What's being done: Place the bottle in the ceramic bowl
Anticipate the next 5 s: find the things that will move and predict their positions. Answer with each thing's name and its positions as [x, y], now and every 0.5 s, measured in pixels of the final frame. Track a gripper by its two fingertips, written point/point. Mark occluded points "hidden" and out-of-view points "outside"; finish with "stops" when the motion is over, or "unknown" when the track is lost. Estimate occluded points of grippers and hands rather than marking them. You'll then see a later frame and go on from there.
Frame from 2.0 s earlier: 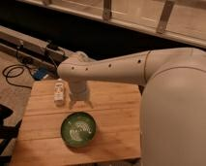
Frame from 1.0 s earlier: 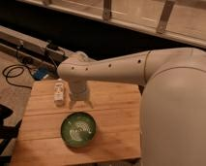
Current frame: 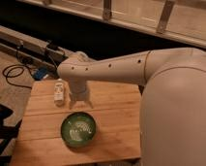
robot's right gripper: [73, 110]/[92, 108] [70, 104]/[89, 100] [55, 96]/[73, 89] [54, 95]/[72, 89] [62, 99]/[81, 94] [62, 99]/[80, 94] [53, 97]/[71, 91] [54, 101]/[71, 95] [48, 101]/[65, 95] [47, 100]/[64, 94] [51, 99]/[68, 94]

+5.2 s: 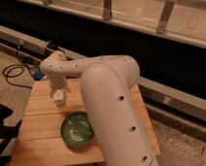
small white-labeled plastic bottle: [59, 93] [59, 93] [59, 93] [59, 93] [60, 94] [63, 92] [69, 88] [80, 97] [80, 106] [81, 116] [81, 118]
robot's right gripper: [53, 98]/[69, 94] [54, 96]/[70, 92] [52, 97]/[68, 93] [52, 100]/[68, 96] [56, 103]/[64, 101] [60, 102]/[63, 101] [68, 97]/[71, 96] [79, 104]/[82, 103] [80, 120]/[83, 118] [78, 126]/[83, 124] [72, 128]/[90, 122]

